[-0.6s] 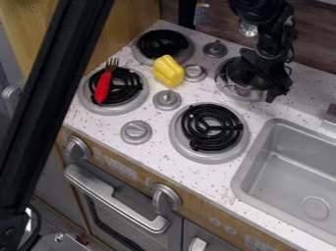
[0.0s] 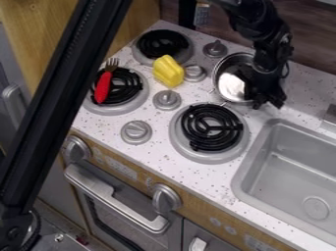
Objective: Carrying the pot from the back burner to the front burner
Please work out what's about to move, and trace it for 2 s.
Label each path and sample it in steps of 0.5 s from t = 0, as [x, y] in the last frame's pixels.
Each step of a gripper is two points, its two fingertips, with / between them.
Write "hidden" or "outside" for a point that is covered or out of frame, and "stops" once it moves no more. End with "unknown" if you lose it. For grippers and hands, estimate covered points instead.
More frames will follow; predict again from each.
small steel pot: [237, 79] [237, 73] [234, 72] [228, 86] [225, 108]
black robot gripper: [248, 98]/[256, 108] [250, 90]/[257, 99] [248, 89]/[255, 98] [243, 105]/[251, 115] [242, 125]/[249, 136]

